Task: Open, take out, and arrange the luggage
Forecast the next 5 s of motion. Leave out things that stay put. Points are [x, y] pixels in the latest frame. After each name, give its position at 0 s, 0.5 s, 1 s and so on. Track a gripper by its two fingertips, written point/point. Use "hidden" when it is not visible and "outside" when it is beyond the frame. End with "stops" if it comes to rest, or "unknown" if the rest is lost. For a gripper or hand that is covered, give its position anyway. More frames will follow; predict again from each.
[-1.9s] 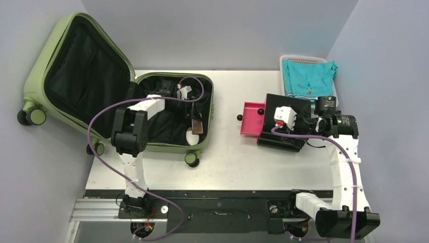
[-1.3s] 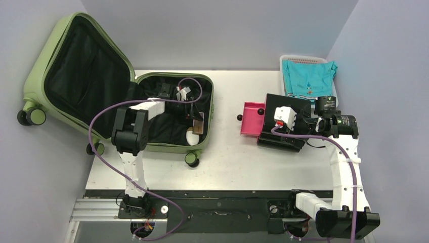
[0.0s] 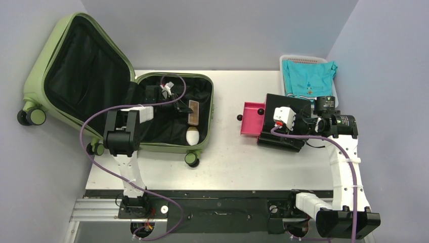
brown rectangular makeup palette: [194, 113] [193, 85] [231, 87] [249, 104] [251, 111] [252, 113] [252, 117] [250, 118] stops
left gripper: [193, 111]/[189, 113] [192, 84]/[188, 87] [231, 86]/[225, 89] [249, 102]/[244, 104] [251, 108]/[246, 111] [253, 110]/[247, 113] [257, 109]/[248, 113] [256, 103]/[247, 108] [251, 93]/[243, 99] [237, 94]/[229, 99] [243, 103]/[238, 108]
right gripper: [284, 133]/[282, 129] [284, 135]/[282, 131] [284, 135]/[282, 131] [282, 136]/[280, 131] [282, 136]/[280, 131] [282, 136]/[280, 131] [282, 136]/[280, 131] [282, 136]/[280, 131] [283, 134]/[281, 130] [290, 125]/[288, 120] [302, 118]/[298, 112]

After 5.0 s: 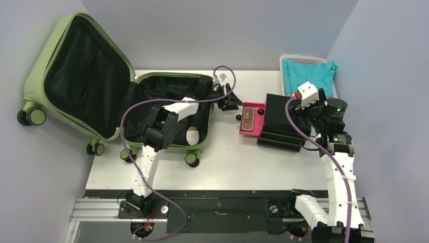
brown rectangular makeup palette: [248, 119] [248, 119] [250, 119] [256, 119] [261, 120] [261, 120] hidden hidden hidden hidden hidden
pink middle drawer: [252, 119] [252, 119] [254, 119] [261, 120] [266, 121] [266, 121] [269, 121] stops
left gripper: [243, 104]/[239, 109] [246, 105]/[242, 110] [247, 106]/[244, 111] [253, 110]/[250, 114] [259, 109]/[256, 114] [248, 105]/[246, 110] [256, 116]/[252, 119] [261, 118]/[258, 121] [259, 117]/[255, 122] [258, 115]/[254, 120] [254, 108]/[250, 112]
right gripper: [302, 117]/[299, 111] [302, 119]/[298, 113] [300, 121]/[296, 115] [298, 120]/[294, 114] [297, 119]/[294, 113] [297, 119]/[294, 113] [297, 119]/[294, 113] [297, 119]/[294, 113] [297, 119]/[294, 113] [296, 119]/[293, 113] [291, 116]/[287, 110]

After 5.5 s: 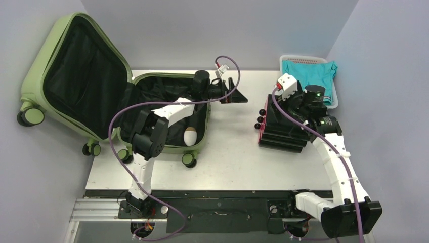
pink middle drawer: [272, 122] [272, 122] [276, 125] [283, 129] [287, 130] stops
pink bottom drawer: [271, 129] [271, 129] [274, 131] [281, 135] stops
black drawer organizer: [286, 123] [286, 123] [289, 125] [296, 129] [301, 130] stops
left gripper: [248, 100]/[245, 102] [244, 102]/[241, 104] [241, 104]/[239, 106] [248, 111]/[243, 113] [264, 131]/[254, 134] [267, 132]/[259, 136] [271, 133]/[263, 138] [274, 134]/[268, 138] stops
right gripper: [284, 111]/[278, 105] [273, 108]/[266, 102] [270, 112]/[263, 107] [275, 119]/[269, 114] [283, 121]/[277, 115] [294, 119]/[288, 112] [305, 115]/[300, 109] [307, 119]/[303, 113] [305, 122]/[300, 116] stops

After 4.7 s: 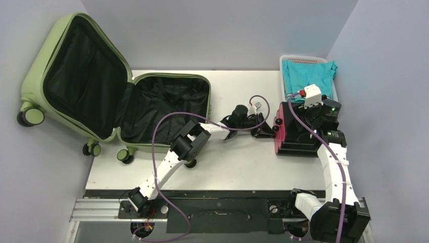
pink bottom drawer: [287, 136] [281, 136] [276, 136] [273, 135] stops
left gripper: [276, 134]/[273, 138] [270, 134]/[268, 137] [265, 134]/[262, 137] [262, 133]/[259, 137] [260, 133]/[257, 136] [258, 132]/[255, 136] [257, 132]/[252, 137] [257, 127]/[249, 132] [254, 115]/[243, 119] [234, 95]/[226, 104] [215, 81]/[210, 93]

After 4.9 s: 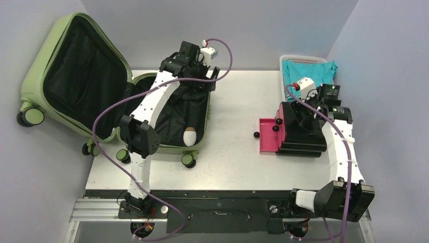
white bottle with tan cap: [190, 136] [190, 136] [190, 136] [191, 136] [194, 136] [197, 133] [201, 125] [201, 123] [200, 120] stops
left gripper: [217, 79]/[212, 91] [205, 99]/[197, 107] [195, 117]/[185, 120] [196, 125]/[186, 125] [200, 134]/[189, 130] [203, 133]/[194, 130] [205, 126]/[199, 127] [207, 124]/[199, 123] [205, 119]/[196, 118] [203, 116]/[194, 115] [202, 113]/[193, 113]

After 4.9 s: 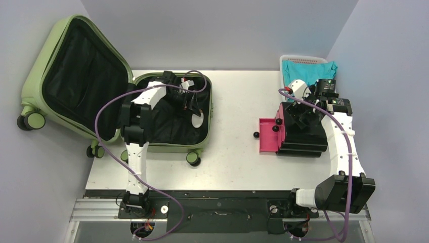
white bottle with tan cap: [197, 119] [201, 117] [204, 115] [208, 115] [208, 112] [203, 110] [207, 108] [213, 105] [208, 121] [203, 129] [202, 131]
left gripper: [201, 113]/[192, 113] [205, 112]/[197, 112] [209, 110]/[202, 111] [211, 112]/[206, 114] [211, 110]/[205, 111] [207, 106]/[202, 108] [210, 104]/[206, 106] [216, 101]/[211, 104] [216, 100]/[212, 102] [210, 102]/[204, 104] [204, 102]/[195, 105]
right gripper: [302, 128]/[288, 113] [302, 128]/[289, 113] [302, 128]/[289, 113] [302, 128]/[289, 113] [302, 128]/[289, 113] [302, 128]/[289, 113] [302, 128]/[289, 113] [302, 128]/[289, 113] [302, 126]/[289, 110] [298, 121]/[285, 105] [296, 121]/[282, 105]

